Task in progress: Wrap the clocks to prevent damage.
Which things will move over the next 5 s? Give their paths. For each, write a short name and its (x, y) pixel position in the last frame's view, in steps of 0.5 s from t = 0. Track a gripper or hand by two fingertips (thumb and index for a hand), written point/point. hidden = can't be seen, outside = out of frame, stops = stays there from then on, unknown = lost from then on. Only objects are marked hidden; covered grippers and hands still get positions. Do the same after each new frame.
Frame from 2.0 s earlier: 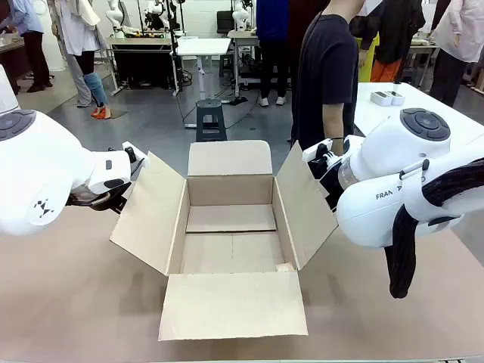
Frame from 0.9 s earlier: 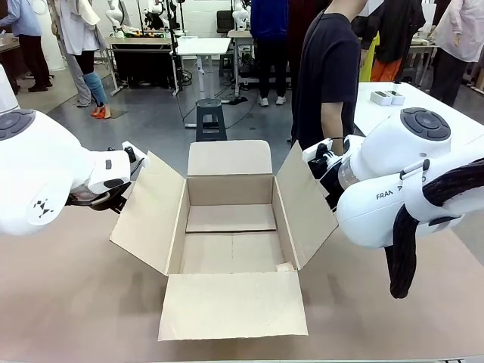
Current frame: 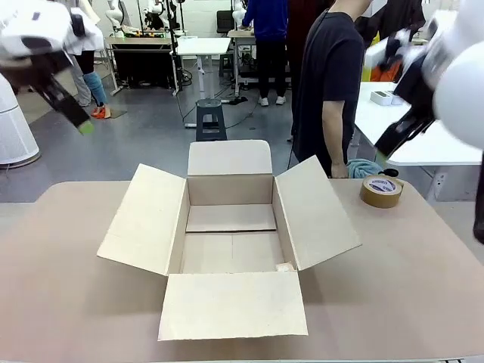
small white clock: (381, 98) (381, 98) hidden hidden hidden hidden hidden (411, 119) stops
small white clock: (395, 98) (395, 98) hidden (396, 98) (398, 98) (414, 98) hidden (427, 119) stops
bubble wrap: (405, 123) (405, 123) (405, 123) (405, 123) (405, 123) (405, 123) (405, 123) (410, 124) (413, 124) (416, 123) (417, 123)
hand on the left: (348, 179)/(343, 189) (358, 140)/(356, 143) (400, 90)/(407, 93) (394, 93)/(402, 98) (395, 93)/(404, 98) (415, 100)/(426, 106) (425, 117)/(435, 125) (477, 126)/(482, 135) (482, 126)/(482, 137) (454, 119)/(460, 123) (434, 131)/(447, 137)
hand on the right: outside outside outside outside outside (396, 97)/(406, 94) (408, 113)/(418, 112) outside outside outside outside
robot's left gripper: (86, 128)/(60, 103) (84, 119)/(58, 94) (94, 115)/(86, 99) (45, 107)/(64, 91) (25, 99)/(42, 84) (38, 96)/(43, 92) (43, 99)/(45, 97) (43, 98)/(43, 98) (43, 99)/(43, 99) (85, 108)/(85, 108) (124, 164)/(124, 163)
robot's right gripper: (419, 127)/(383, 152) (427, 116)/(389, 143) (404, 94)/(382, 118) (419, 96)/(414, 113) (432, 103)/(425, 117) (420, 113)/(419, 115) (426, 114)/(423, 118) (426, 115)/(426, 115) (429, 115)/(429, 115) (358, 121)/(358, 121) (317, 174)/(317, 174)

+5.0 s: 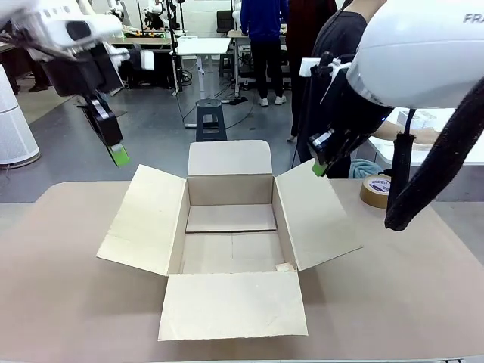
hand on the left: (434, 131)/(447, 137) (393, 135)/(403, 142) outside outside outside outside (413, 108)/(422, 111) (411, 110)/(421, 112) (411, 109)/(421, 112) (418, 108)/(429, 111) (431, 110)/(445, 117)
hand on the right: outside outside outside outside outside outside outside outside (396, 97)/(405, 93) (405, 104)/(415, 102) outside
robot's left gripper: (124, 164)/(124, 163) (128, 170)/(128, 170) (147, 162)/(147, 162) (130, 201)/(129, 201) (137, 207)/(137, 207) (144, 216)/(144, 216) (149, 229)/(149, 229) (152, 229)/(152, 229) (153, 234)/(153, 234) stops
robot's right gripper: (317, 174)/(317, 174) (320, 176)/(320, 177) (324, 186)/(324, 186) (320, 213)/(319, 213) (326, 219)/(325, 219) (324, 228)/(324, 228) (323, 232)/(323, 232) (323, 235)/(323, 235) (321, 240)/(321, 240) stops

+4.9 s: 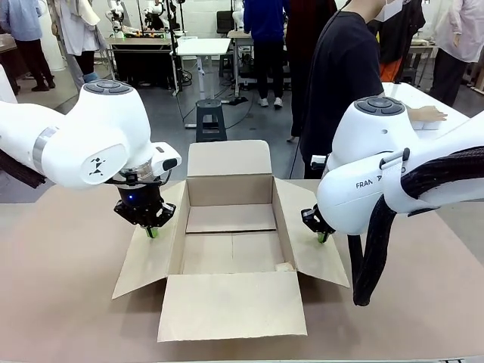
bubble wrap: (417, 119) (410, 121) (397, 121) (396, 121) (396, 121) (396, 121) (393, 121) hidden (284, 131) (264, 110) (237, 142)
hand on the left: (434, 108)/(448, 115) (421, 114)/(439, 122) outside outside outside outside outside (349, 115)/(358, 121) (289, 117)/(290, 126) (242, 105)/(241, 114) (219, 128)/(207, 140)
hand on the right: outside (405, 109)/(413, 108) outside outside outside outside outside (345, 110)/(354, 113) (299, 114)/(308, 121) (281, 103)/(281, 111) (261, 126)/(270, 139)

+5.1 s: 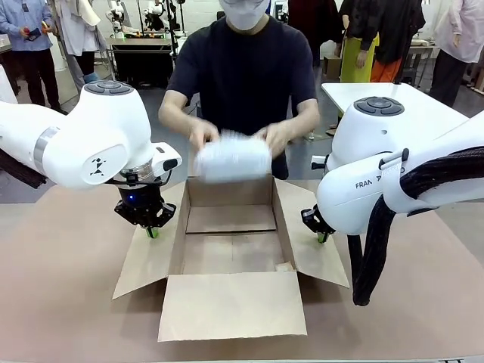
bubble wrap: (233, 158) (229, 227) stops
hand on the left: (216, 138)/(201, 151) (209, 195)/(198, 211) (189, 150)/(193, 163) (186, 184)/(184, 195) (188, 183)/(187, 194) (190, 183)/(188, 194) (203, 155)/(198, 165) (208, 162)/(202, 165) (208, 159)/(203, 169) (173, 262)/(157, 272) (179, 265)/(164, 279)
hand on the right: (254, 137)/(268, 151) (247, 187)/(261, 204) (271, 145)/(271, 155) (276, 184)/(279, 194) (278, 179)/(281, 191) (277, 178)/(280, 191) (265, 150)/(264, 161) (239, 163)/(249, 166) (234, 176)/(237, 181) (234, 175)/(237, 181) (230, 168)/(237, 184)
robot's left gripper: (153, 234)/(153, 234) (153, 234)/(153, 234) (153, 234)/(153, 234) (153, 234)/(153, 234) (128, 189)/(128, 189) (65, 168)/(65, 168) (70, 173)/(70, 173) (46, 179)/(46, 178) (44, 169)/(44, 168) stops
robot's right gripper: (322, 239)/(321, 239) (322, 239)/(321, 239) (322, 239)/(321, 239) (322, 239)/(321, 239) (340, 217)/(340, 217) (427, 184)/(427, 184) (415, 188)/(415, 188) (446, 208)/(446, 208) (458, 208)/(458, 208) stops

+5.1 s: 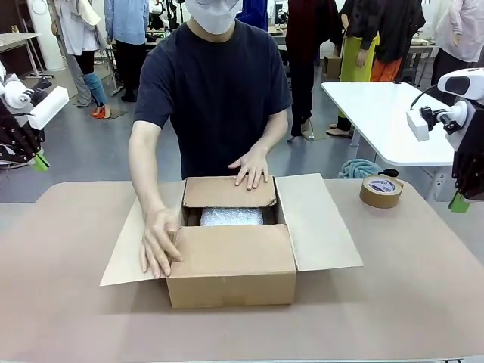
cardboard box: (231, 240) (231, 240) (230, 240) (230, 240) (229, 240) (229, 240) (229, 240) (229, 240) (229, 240) (233, 237) (244, 238)
hand on the left: (182, 260)/(168, 275) (188, 202)/(184, 225) (190, 196)/(187, 215) (192, 189)/(189, 204) (194, 183)/(192, 194) (196, 183)/(194, 194) (202, 183)/(200, 194) stops
hand on the right: (228, 166)/(237, 185) (234, 200)/(259, 222) (237, 202)/(262, 225) (240, 204)/(265, 227) (243, 206)/(268, 230) (242, 206)/(268, 230) stops
robot's left gripper: (43, 169)/(44, 169) (43, 169)/(44, 169) (43, 169)/(44, 169) (62, 182)/(62, 182) (94, 226)/(94, 226) (90, 226)/(90, 226) (94, 224)/(94, 223) (112, 239)/(112, 239) (126, 231)/(126, 231) (152, 212)/(152, 212) (178, 206)/(178, 206)

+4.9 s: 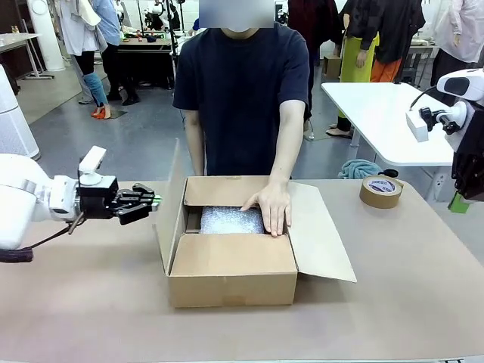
hand on the left: (206, 183)/(203, 194) (204, 183)/(202, 194) (203, 183)/(201, 195) (200, 185)/(198, 196) (192, 185)/(190, 196) (191, 185)/(188, 196) (193, 184)/(191, 196) (205, 184)/(203, 195) (212, 182)/(209, 194) (214, 181)/(212, 193) (205, 183)/(203, 194)
hand on the right: (241, 209)/(268, 231) (242, 211)/(267, 231) (244, 200)/(263, 217) (253, 137)/(249, 145) (279, 180)/(282, 191) (279, 181)/(282, 192) (281, 180)/(284, 191) (286, 181)/(289, 192) (292, 180)/(294, 191) (296, 180)/(298, 191) (290, 181)/(292, 192)
robot's left gripper: (172, 204)/(172, 204) (193, 214)/(193, 214) stops
robot's right gripper: (456, 210)/(457, 210) (456, 210)/(457, 210) (456, 210)/(457, 210) (456, 210)/(457, 210) (456, 210)/(457, 210) (449, 204)/(449, 204) (420, 187)/(420, 188) (389, 205)/(389, 205) (390, 206)/(391, 207) (383, 208)/(383, 208) (356, 236)/(356, 236)

